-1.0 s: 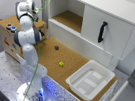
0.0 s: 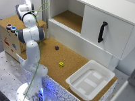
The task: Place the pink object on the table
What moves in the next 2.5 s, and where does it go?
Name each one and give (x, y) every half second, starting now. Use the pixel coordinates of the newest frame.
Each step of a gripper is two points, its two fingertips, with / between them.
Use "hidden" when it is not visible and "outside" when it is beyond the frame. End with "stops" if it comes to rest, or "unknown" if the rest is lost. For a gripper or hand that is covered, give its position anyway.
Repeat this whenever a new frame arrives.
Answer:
small pink object: hidden hidden hidden (43, 31) (51, 41) (56, 47)
gripper: (35, 24)/(29, 22) (33, 23)/(31, 22) (35, 22)/(33, 21) (42, 28)/(40, 27) (53, 40)/(50, 39) (59, 48)/(57, 46)

